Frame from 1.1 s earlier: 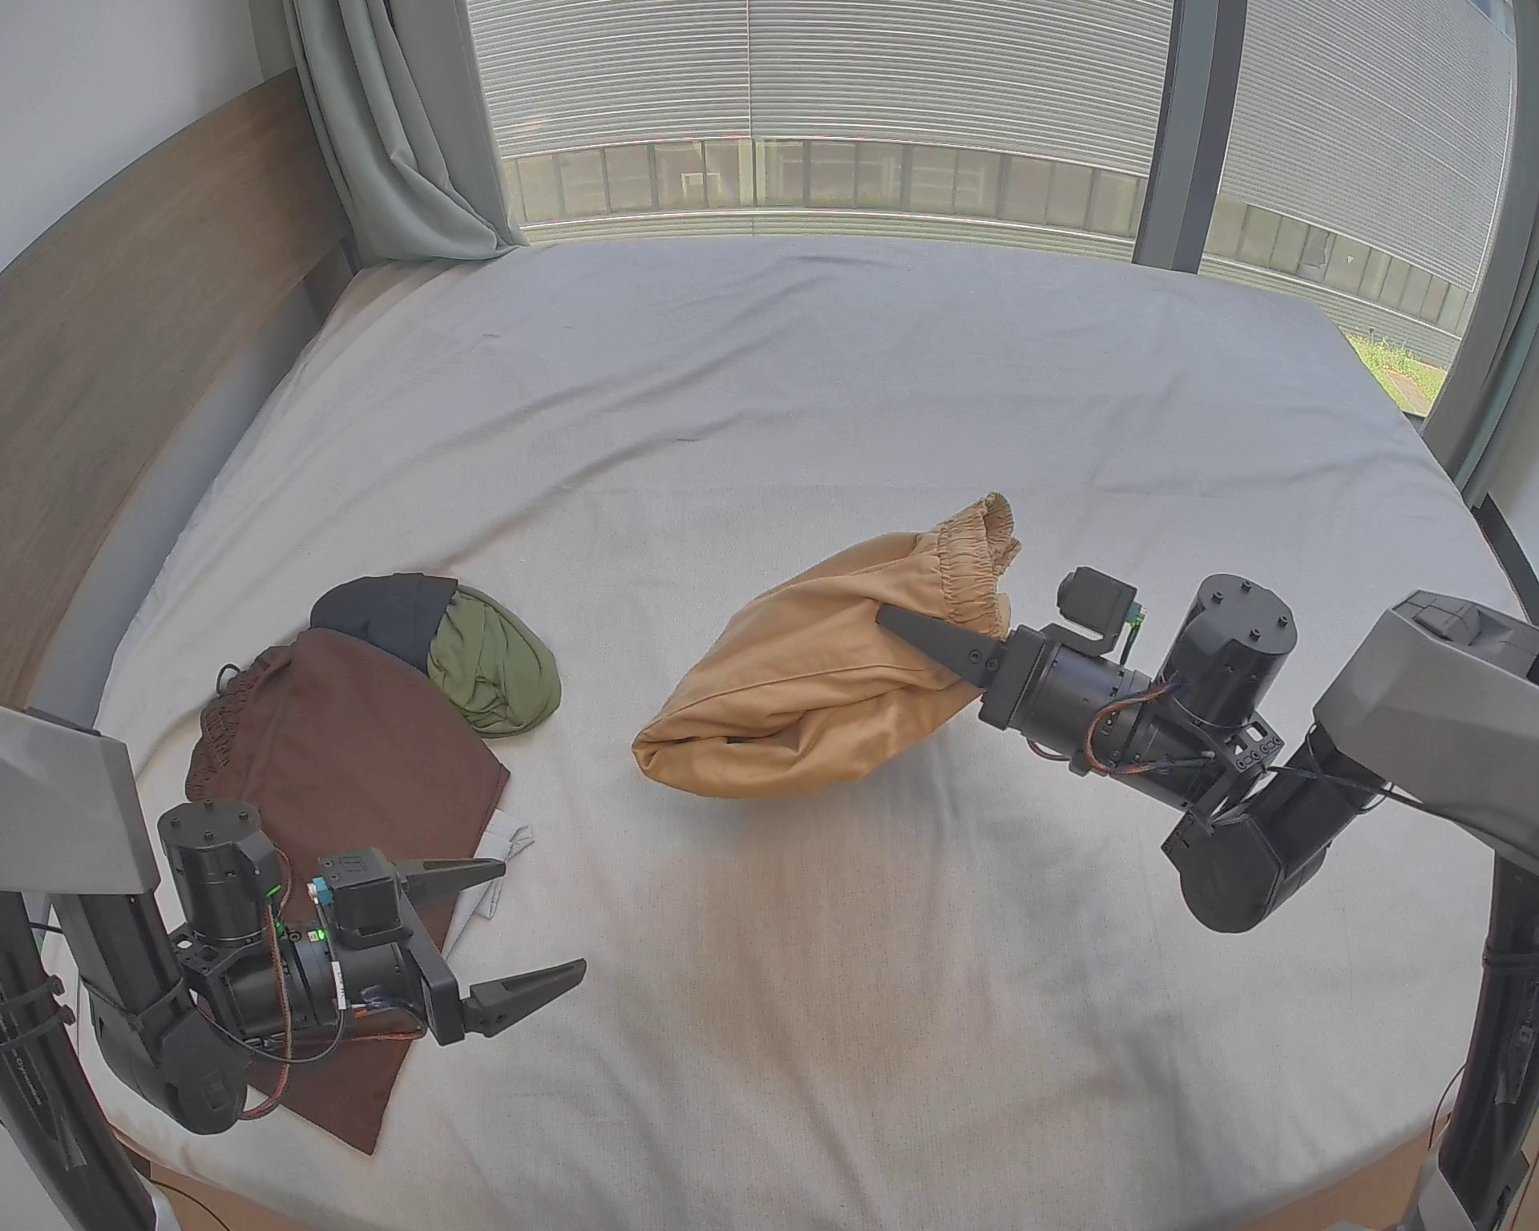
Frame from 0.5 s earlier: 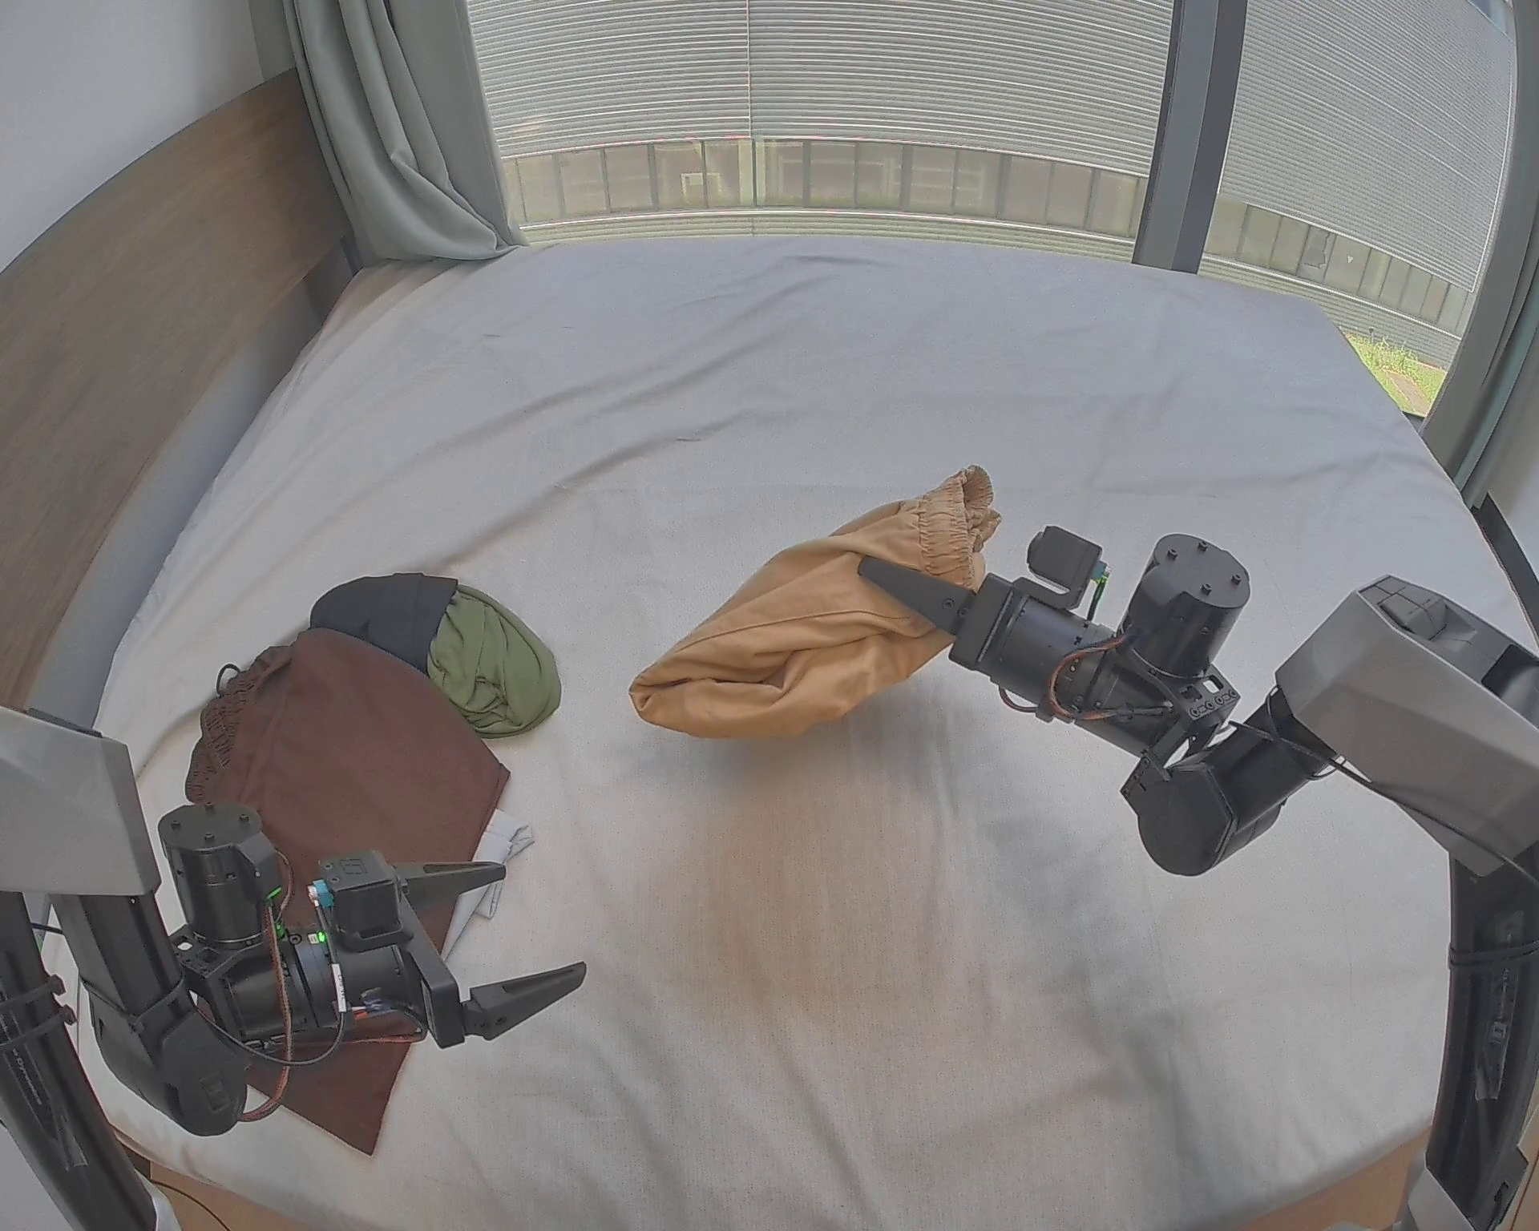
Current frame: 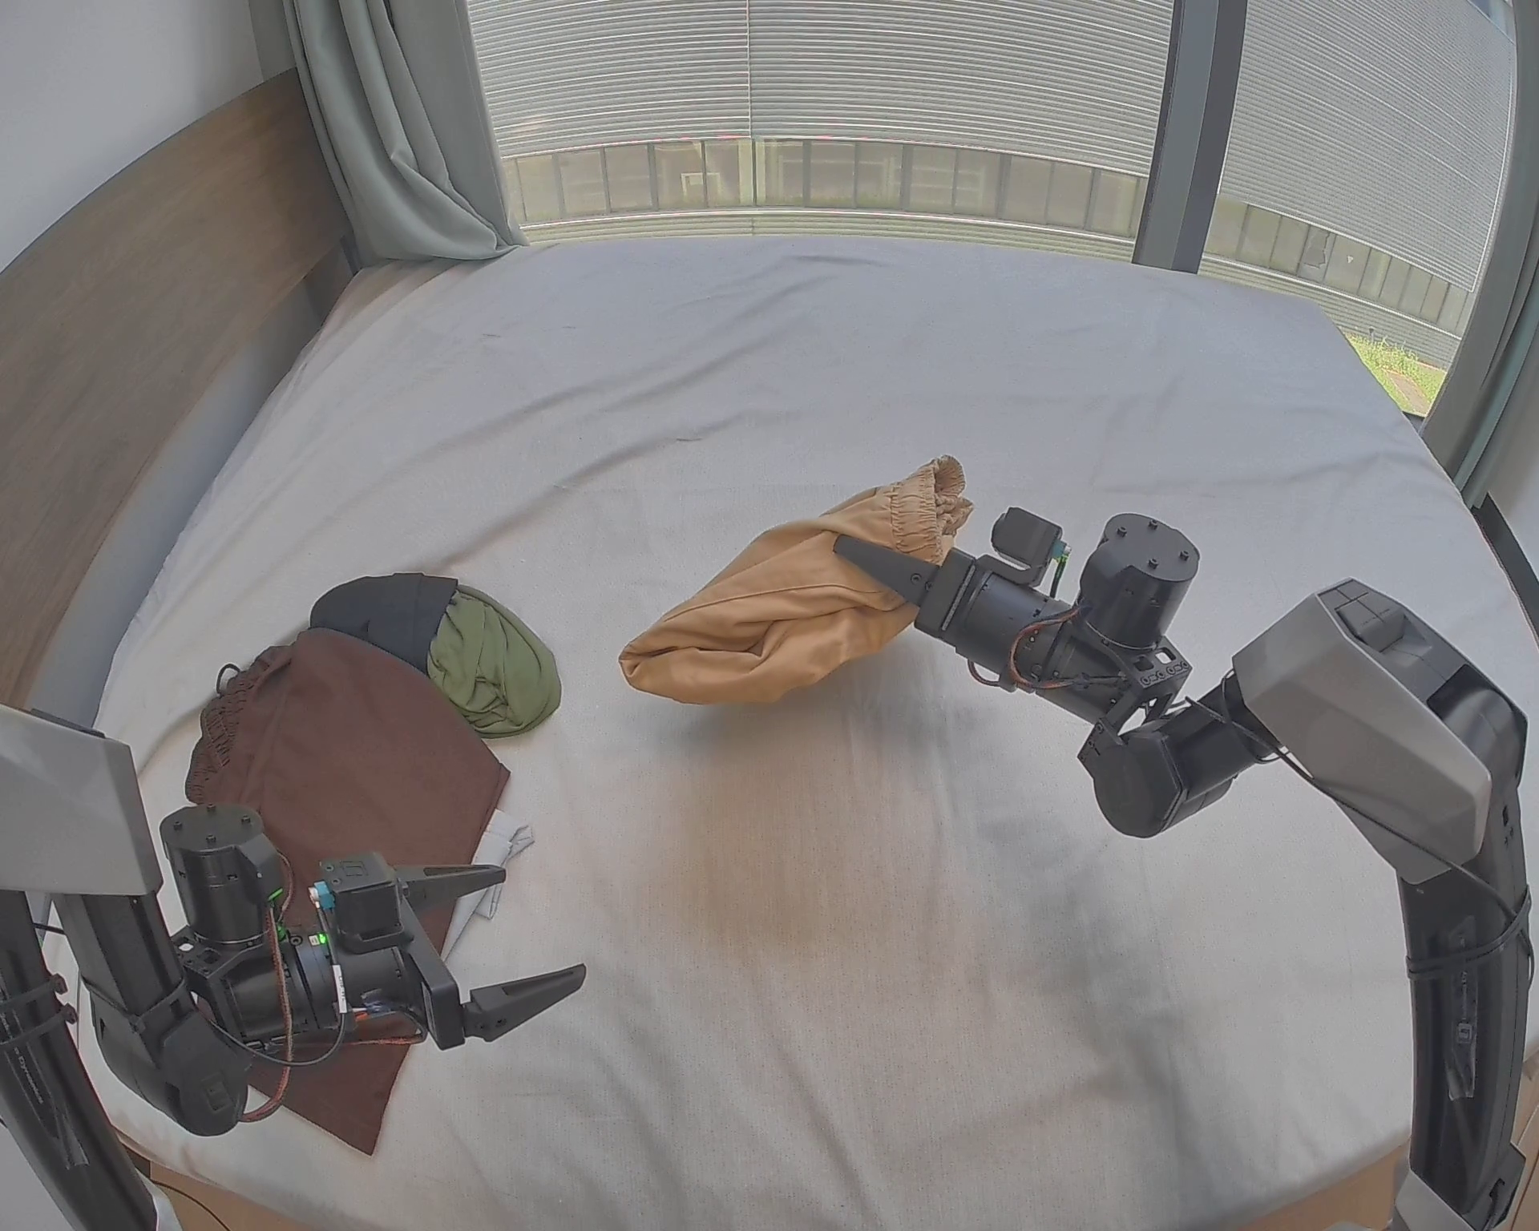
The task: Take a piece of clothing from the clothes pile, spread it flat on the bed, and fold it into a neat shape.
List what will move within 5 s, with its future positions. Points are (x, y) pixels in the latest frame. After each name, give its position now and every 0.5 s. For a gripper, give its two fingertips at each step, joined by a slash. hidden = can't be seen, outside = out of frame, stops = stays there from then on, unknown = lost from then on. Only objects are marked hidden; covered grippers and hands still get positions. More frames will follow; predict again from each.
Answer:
tan shorts: (796, 596) (798, 558) (808, 600) (817, 643) (825, 678) (825, 682) (833, 689) stops
robot's right gripper: (843, 540)/(849, 544) (849, 500)/(856, 504) (842, 522)/(848, 526) (869, 619)/(875, 622) (890, 694)/(896, 697) (888, 706)/(895, 709) (896, 701)/(938, 723) (978, 638)/(1017, 664) (951, 576)/(990, 602) (899, 595)/(941, 618) (896, 649)/(941, 665)

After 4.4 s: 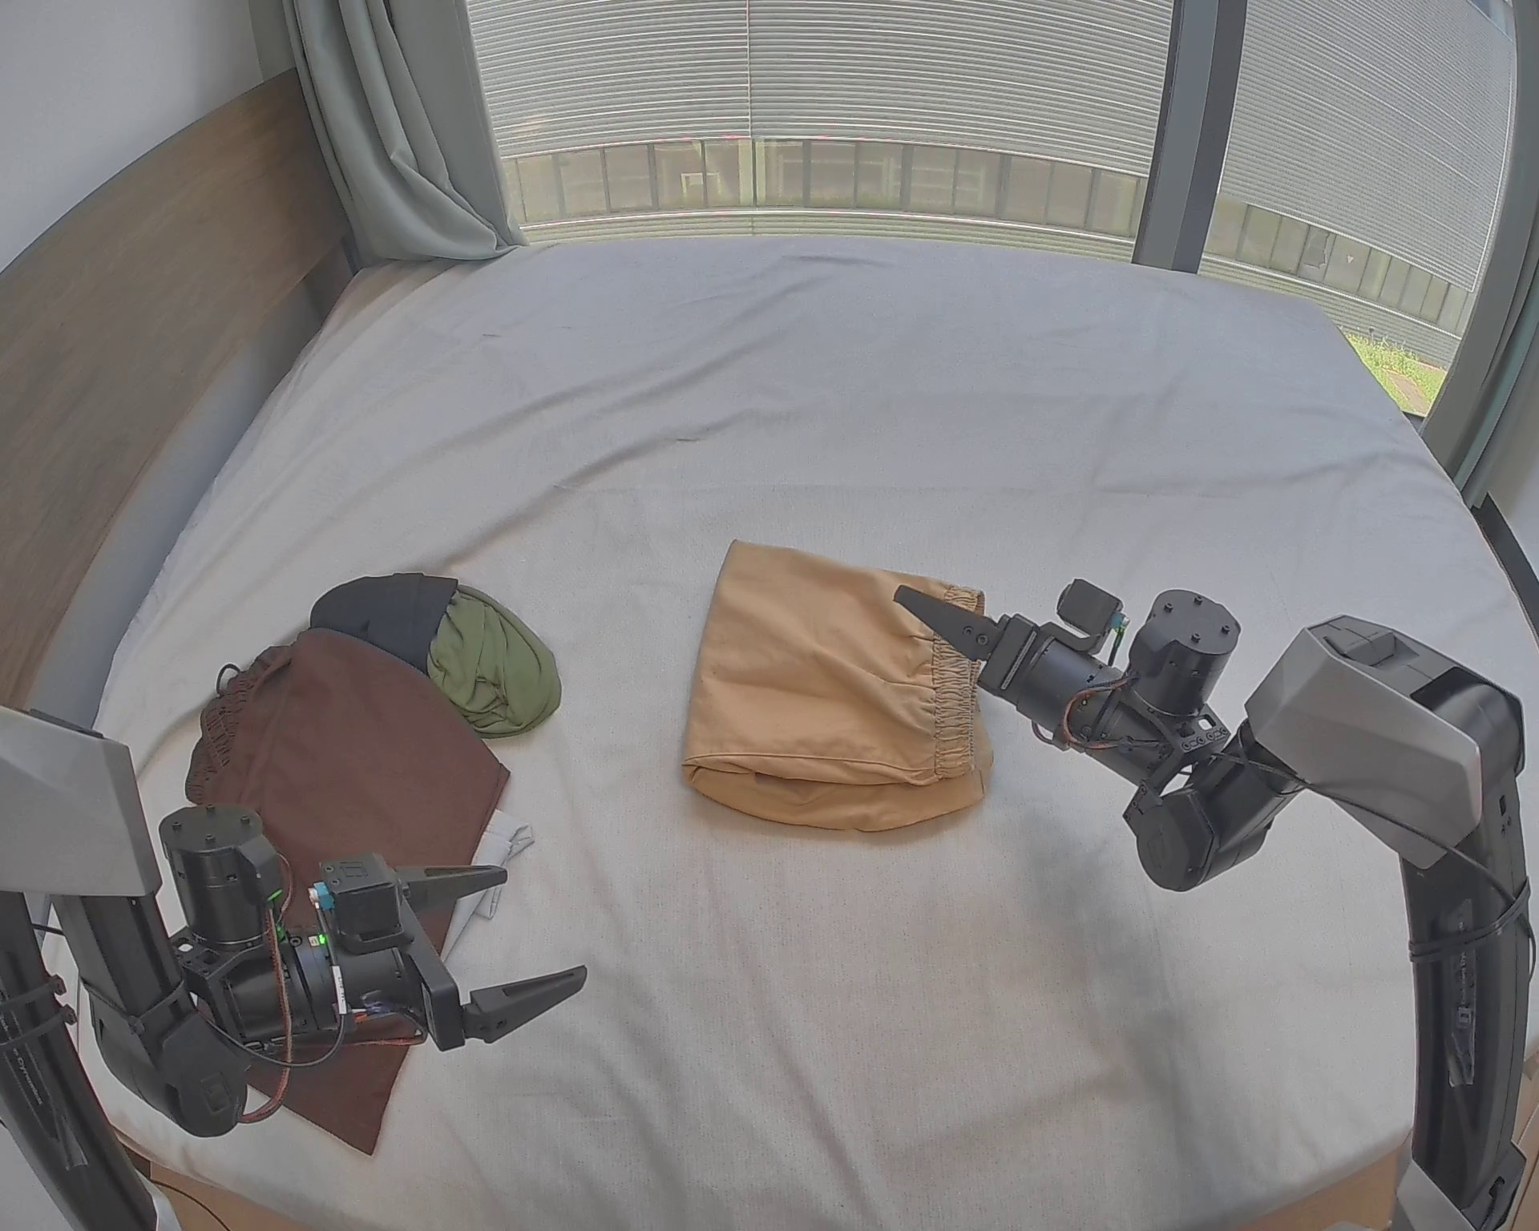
robot's left gripper: (506, 879)/(581, 975) (506, 879)/(581, 975) (507, 880)/(581, 976) (507, 880)/(581, 976) (516, 872)/(591, 978) (545, 886)/(620, 1011) (488, 849)/(573, 1011) (342, 793)/(448, 946) (231, 804)/(341, 919) (171, 889)/(290, 1035) (171, 1048)/(302, 1199)
robot's right gripper: (901, 592)/(943, 615) (895, 636)/(938, 655) (895, 674)/(941, 688) (906, 623)/(954, 636) (949, 635)/(1018, 618) (1052, 698)/(1133, 654) (1200, 750)/(1273, 692) (1331, 772)/(1400, 695) (1399, 870)/(1468, 783) (1461, 965)/(1533, 860) (1438, 1042)/(1520, 963)

